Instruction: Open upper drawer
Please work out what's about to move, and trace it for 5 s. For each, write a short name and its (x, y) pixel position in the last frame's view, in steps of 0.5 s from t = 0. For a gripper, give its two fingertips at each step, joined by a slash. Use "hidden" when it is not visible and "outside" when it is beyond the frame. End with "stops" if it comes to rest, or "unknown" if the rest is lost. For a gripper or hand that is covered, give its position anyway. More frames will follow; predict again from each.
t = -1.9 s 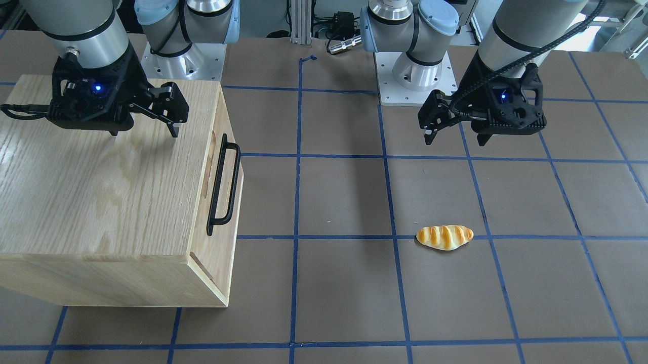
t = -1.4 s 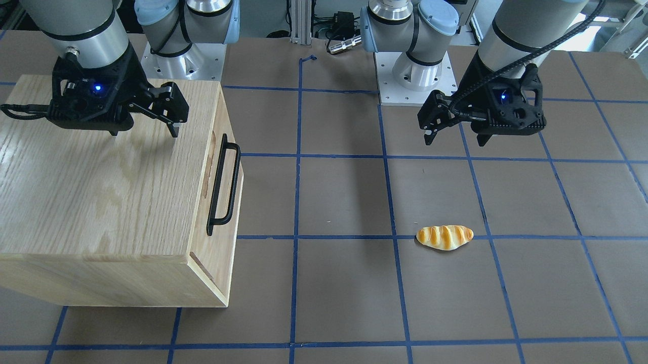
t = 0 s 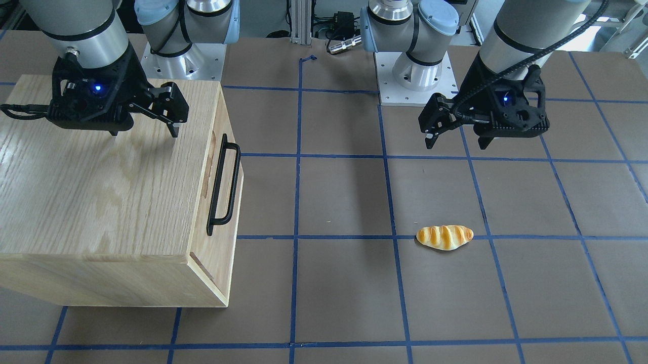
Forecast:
robot's left gripper: (480, 141)/(430, 142) (463, 155)/(415, 153) (433, 172)/(384, 167) (383, 182)/(335, 177) (331, 185)/(284, 179) (299, 185)/(252, 178) (286, 185)/(240, 178) (281, 191)/(236, 184) (282, 193)/(237, 185) (285, 195)/(240, 187) (292, 198)/(246, 190)

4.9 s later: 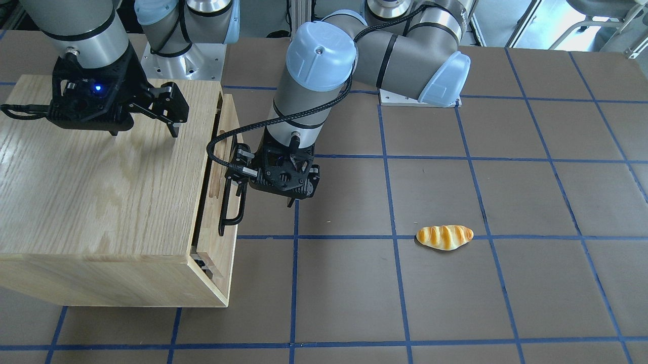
upper wooden drawer with black handle: (139, 183) (144, 183) (149, 183) (157, 183) (166, 183) (175, 183) (183, 183) (189, 183) (193, 183) (198, 183) (204, 183)
robot's left gripper: (291, 198)/(246, 190) (294, 197)/(248, 189) (298, 201)/(253, 192) (307, 206)/(261, 198) (316, 210)/(271, 202) (326, 212)/(280, 205) (329, 213)/(283, 205) (339, 215)/(293, 207) (343, 214)/(297, 206) (347, 214)/(302, 206) (355, 214)/(309, 205)

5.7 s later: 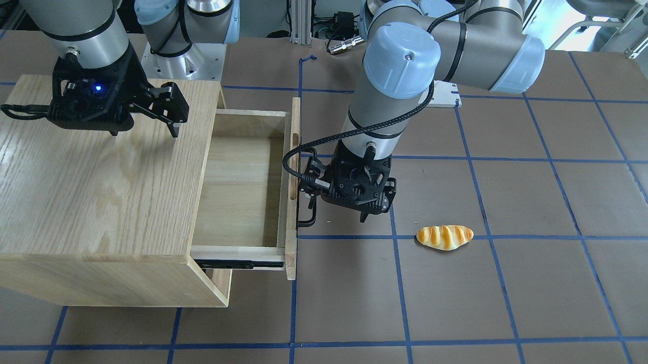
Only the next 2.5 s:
robot's left gripper: (362, 213)/(316, 202) (364, 212)/(318, 202) (381, 212)/(334, 202) (428, 195)/(377, 189) (488, 156)/(436, 157) (488, 145)/(437, 146)

